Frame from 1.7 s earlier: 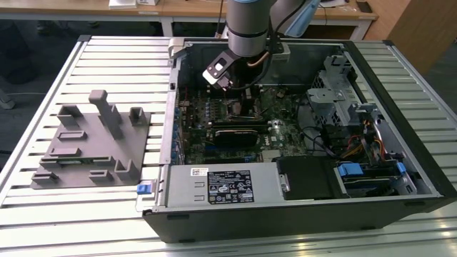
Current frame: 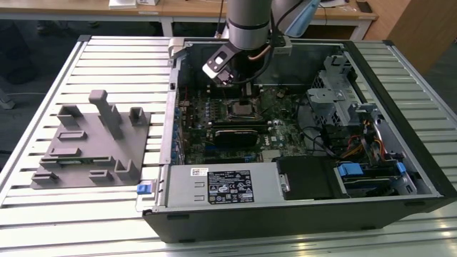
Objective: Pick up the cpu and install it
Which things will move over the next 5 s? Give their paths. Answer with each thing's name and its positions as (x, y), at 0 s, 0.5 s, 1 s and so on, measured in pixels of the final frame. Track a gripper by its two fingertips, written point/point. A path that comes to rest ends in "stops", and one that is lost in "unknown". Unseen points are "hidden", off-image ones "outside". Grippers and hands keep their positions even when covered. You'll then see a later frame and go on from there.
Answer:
gripper: (244, 106)/(244, 106) (244, 105)/(244, 105) (244, 105)/(244, 105) (244, 104)/(244, 103) (244, 102)/(244, 102) (245, 101)/(244, 101) (245, 99)/(245, 99) (245, 94)/(245, 93) (246, 94)/(246, 94) (248, 95)/(248, 95) (255, 95)/(255, 95)

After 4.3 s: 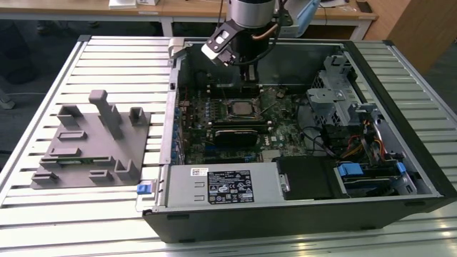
gripper: (246, 95)/(246, 95) (253, 95)/(253, 95) (259, 95)/(259, 95) (262, 95)/(262, 95) (264, 95)/(264, 95) (266, 94)/(266, 94) (269, 93)/(269, 93) (272, 93)/(272, 93) stops

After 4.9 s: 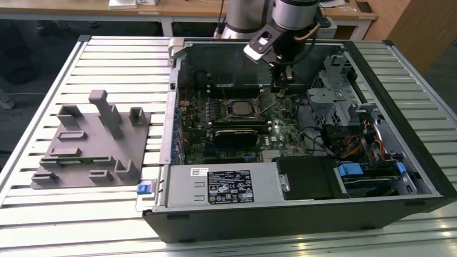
metal CPU socket lever: (267, 109) (267, 109) (267, 109) (267, 109) (267, 109) (267, 109) (267, 109) (267, 109) (266, 108) (261, 102) (258, 98)

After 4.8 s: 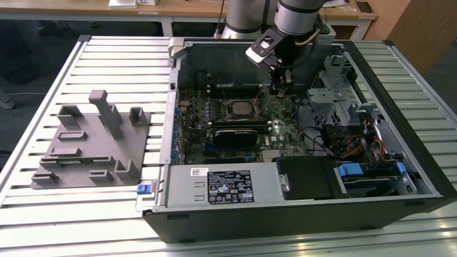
metal CPU socket lever: (258, 98) (257, 97) (256, 97) (255, 96) (254, 96) (253, 97) (249, 99) (247, 101) (246, 101) (244, 102) (242, 102)
gripper: (273, 96)/(273, 96) (270, 96)/(270, 96) (269, 96)/(269, 96) (267, 96)/(267, 96) (265, 96)/(265, 96) (263, 97)/(263, 97) (261, 97)/(261, 97) (256, 98)/(256, 98) (250, 99)/(250, 99) (246, 102)/(246, 102) (246, 103)/(246, 103)

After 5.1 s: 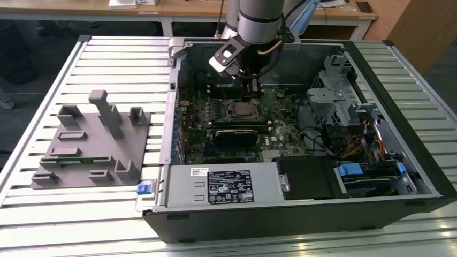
gripper: (245, 103)/(245, 103) (240, 104)/(240, 104) (237, 106)/(237, 106) (236, 108)/(236, 108) (236, 111)/(236, 110) (236, 112)/(236, 112) (236, 112)/(236, 112) (237, 112)/(237, 112) (237, 110)/(237, 110) (239, 110)/(239, 110) (242, 110)/(242, 109)

